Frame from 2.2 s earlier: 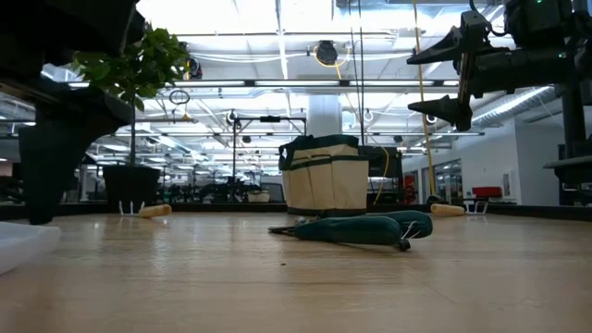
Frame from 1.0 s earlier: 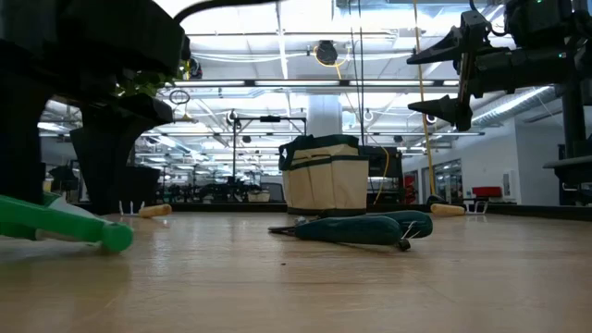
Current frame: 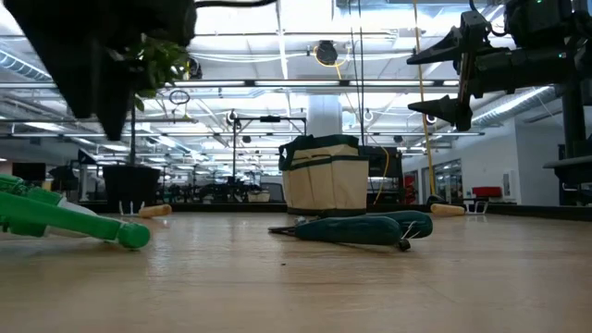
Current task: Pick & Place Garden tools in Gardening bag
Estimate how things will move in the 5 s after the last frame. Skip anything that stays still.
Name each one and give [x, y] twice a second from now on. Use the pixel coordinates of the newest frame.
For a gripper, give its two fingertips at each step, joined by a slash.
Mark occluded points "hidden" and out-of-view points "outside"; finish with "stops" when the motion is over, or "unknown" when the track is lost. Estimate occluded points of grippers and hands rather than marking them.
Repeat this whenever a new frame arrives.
green and white spray bottle: [48, 213] [49, 213] [50, 214] [50, 214] [49, 202] [51, 155] [59, 59] hidden [324, 2] [325, 20] [327, 52]
robot's left gripper: [116, 141]/[87, 119] [84, 155]/[54, 134] [60, 191]/[18, 183] [36, 226]/outside [36, 239]/[10, 247] [71, 198]/[61, 196] [63, 106]/[58, 91] outside outside [343, 0]/outside [354, 34]/[356, 22]

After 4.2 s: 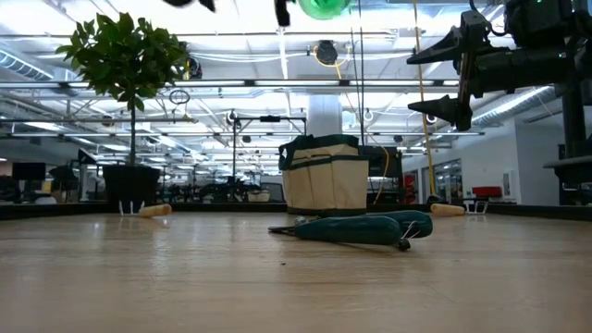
green and white spray bottle: [324, 2] [326, 33] [328, 64] [329, 93] [321, 113] [327, 118] [330, 126] [333, 131] [339, 135] [346, 138] [349, 142]
robot's left gripper: outside [355, 4]/outside [351, 52]/[354, 40] [339, 84]/[344, 74] [329, 103]/[336, 95] [336, 107]/[343, 99] [339, 112]/[346, 105] [331, 130]/[339, 123] [335, 118]/[342, 110] [338, 119]/[345, 111] [303, 86]/[308, 72]

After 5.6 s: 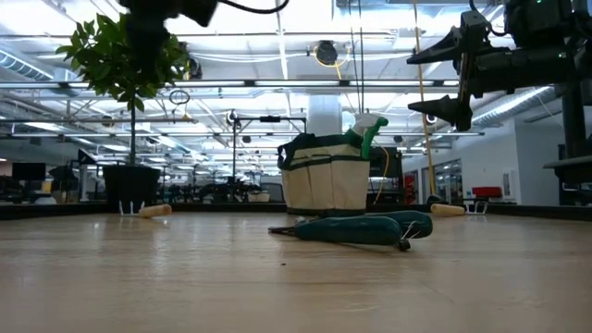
robot's left gripper: [147, 79]/[150, 66] [10, 66]/[11, 59] outside outside outside outside outside outside outside outside [165, 12]/[148, 6]

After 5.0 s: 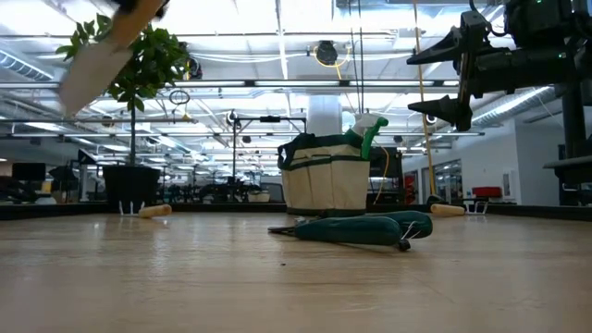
wooden-handled trowel: [111, 52] hidden hidden [326, 17] [332, 71] [332, 109] [329, 119] [328, 122] hidden hidden hidden
robot's left gripper: [165, 12]/[148, 6] outside outside outside [334, 58]/[337, 55] [333, 104]/[336, 101] [329, 115]/[332, 113] [329, 114]/[333, 112] [335, 116]/[339, 115] [333, 133]/[338, 133] [337, 122]/[344, 121]

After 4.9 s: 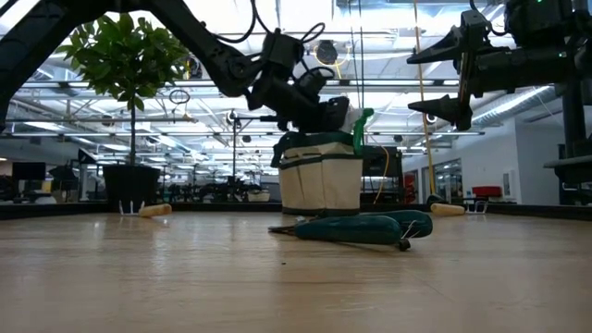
wooden-handled hand rake: [146, 211] [146, 211] [146, 211] [146, 211] [146, 211] [146, 211] [147, 212] [154, 211] [150, 212] [149, 212] [153, 175]
robot's left gripper: [336, 127]/[342, 127] [336, 119]/[349, 117] [333, 56]/[345, 53] [221, 101]/[224, 104] [170, 156]/[184, 157] [159, 189]/[176, 189] [131, 207]/[150, 208] [150, 209]/[169, 208] [142, 222]/[161, 220] [140, 227]/[149, 227] [154, 200]/[161, 198]

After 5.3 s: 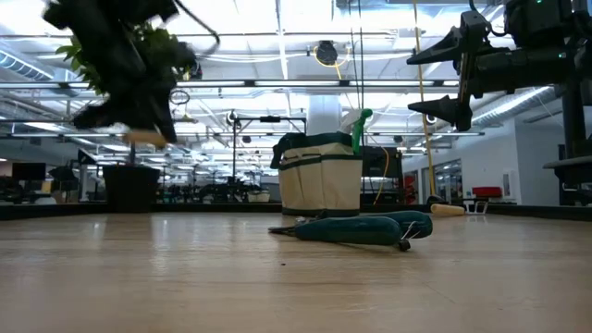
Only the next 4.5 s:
wooden-handled hand rake: [155, 137] [210, 25] [246, 0] hidden hidden hidden hidden hidden [324, 4] [324, 3]
robot's left gripper: [170, 149]/[176, 144] [222, 34]/[224, 23] outside outside outside outside outside outside stops
robot's right gripper: [406, 64]/[407, 105] [405, 58]/[405, 99] [415, 15]/[406, 61] outside/[412, 2] outside/[424, 26] outside/[401, 12] outside outside outside outside

